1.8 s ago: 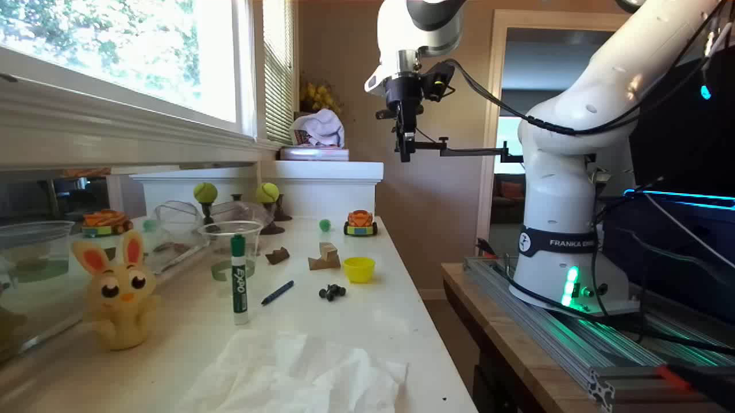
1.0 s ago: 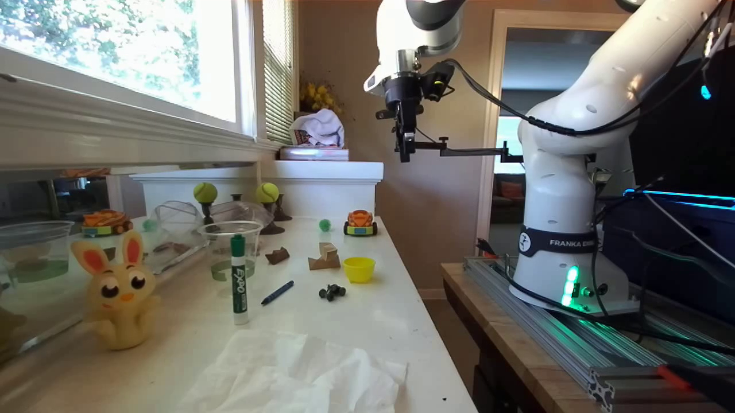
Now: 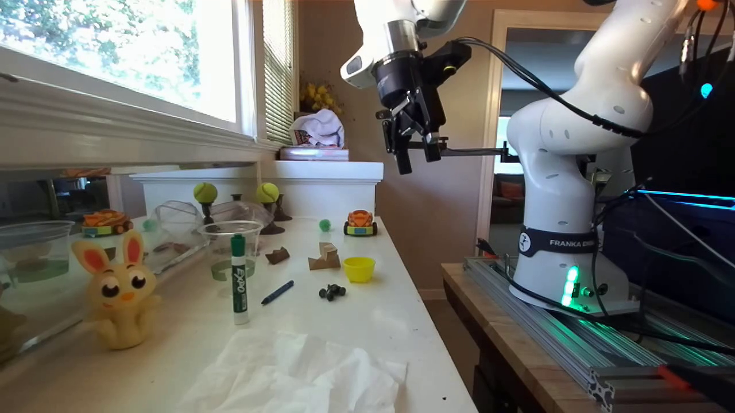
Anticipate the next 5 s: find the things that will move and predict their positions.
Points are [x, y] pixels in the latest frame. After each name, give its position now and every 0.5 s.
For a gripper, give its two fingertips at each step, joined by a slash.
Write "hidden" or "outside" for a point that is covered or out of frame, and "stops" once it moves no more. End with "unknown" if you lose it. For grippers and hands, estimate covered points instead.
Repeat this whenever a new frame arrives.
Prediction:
gripper: [406, 174]/[431, 163] [406, 175]/[431, 165] [413, 207]/[454, 199] [389, 248]/[430, 249] [365, 274]/[393, 289] [352, 274]/[374, 289] [341, 290]/[349, 312] [324, 305]/[314, 330] [320, 322]/[303, 351] [312, 331]/[290, 362] [311, 340]/[287, 374]

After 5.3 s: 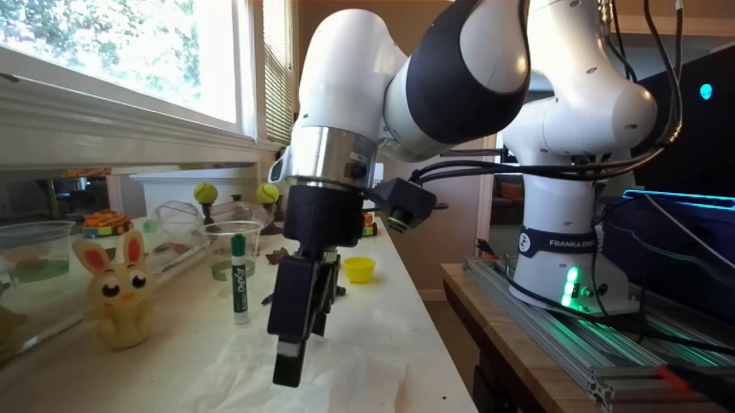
white paper napkin: [294, 381] [289, 383] [293, 369] [299, 355] [304, 347] [310, 339] [314, 333] [308, 335] [309, 313] [312, 285] [312, 302]
gripper: [312, 348]/[288, 382] [303, 363]/[291, 379] [290, 326]/[290, 326] [320, 315]/[320, 316] [333, 267]/[333, 267] [330, 267]/[330, 268] [330, 284]/[330, 284] [320, 286]/[320, 287] [312, 248]/[312, 248] [315, 228]/[315, 229] [323, 266]/[323, 267]

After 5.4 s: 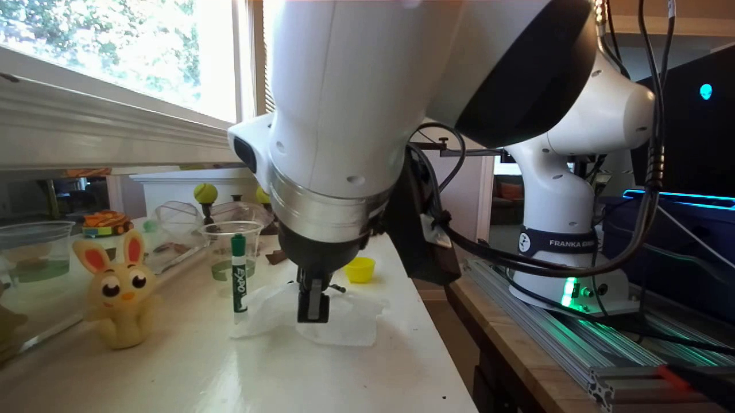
gripper: [307, 295]/[306, 295] [300, 310]/[300, 311] [309, 313]/[305, 333] [314, 302]/[300, 361] [314, 268]/[289, 335] [314, 240]/[266, 269] [320, 261]/[263, 273] [347, 278]/[290, 288] [351, 288]/[291, 292] [352, 310]/[311, 316] [341, 329]/[332, 332]

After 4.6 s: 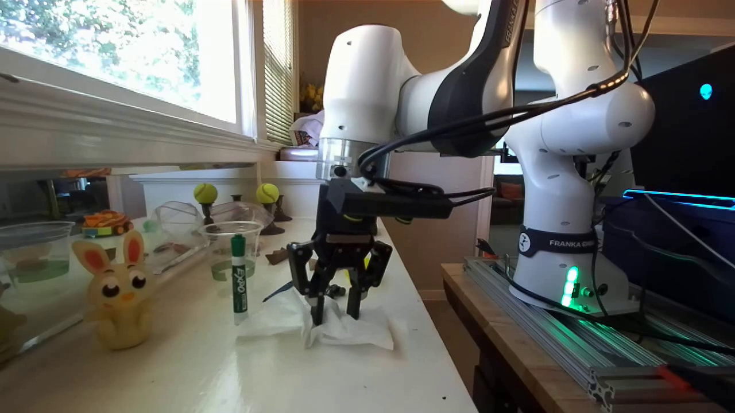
white paper napkin: [316, 322] [322, 328] [322, 336] [321, 344] [320, 351] stops
gripper: [351, 315]/[316, 321] [338, 331]/[334, 332] [338, 334]/[337, 335] [341, 334]/[341, 334] [339, 330]/[338, 341] [338, 282]/[337, 313] [349, 256]/[333, 284] [381, 267]/[349, 285] [394, 285]/[347, 287] [388, 294]/[336, 285] [397, 311]/[355, 311]

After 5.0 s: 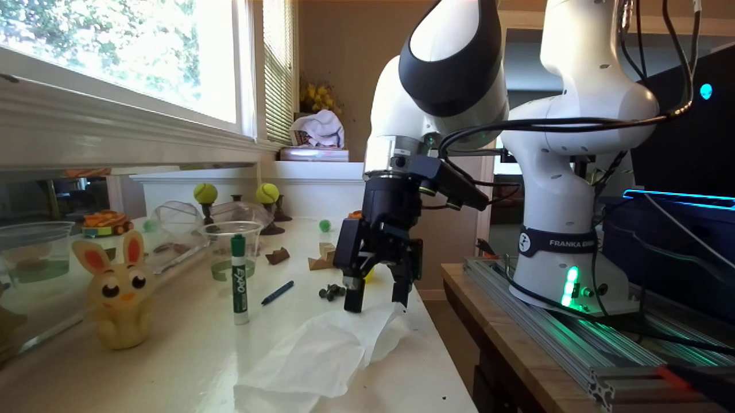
gripper: [397, 311]/[355, 311] [391, 309]/[351, 308] [392, 310]/[355, 307] [397, 316]/[365, 314] [397, 318]/[367, 315] [390, 322]/[361, 319] [389, 335]/[368, 337] [382, 343]/[376, 344] [377, 344]/[377, 344] [380, 351]/[380, 351] [367, 341]/[367, 342]

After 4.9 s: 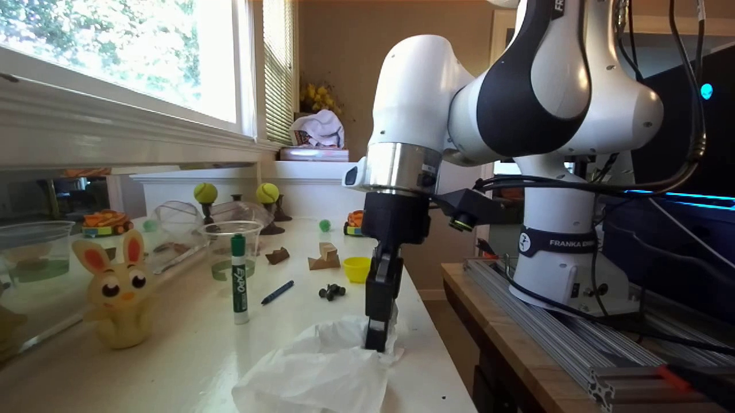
white paper napkin: [319, 369] [293, 347] stops
gripper: [376, 348]/[376, 349] [340, 317]/[340, 318] [366, 236]/[365, 252] [392, 124]/[394, 137] [386, 123]/[379, 136] [393, 182]/[355, 208] [400, 235]/[342, 257] [394, 270]/[333, 296] [408, 254]/[351, 281] [414, 270]/[363, 294] [407, 290]/[355, 306]

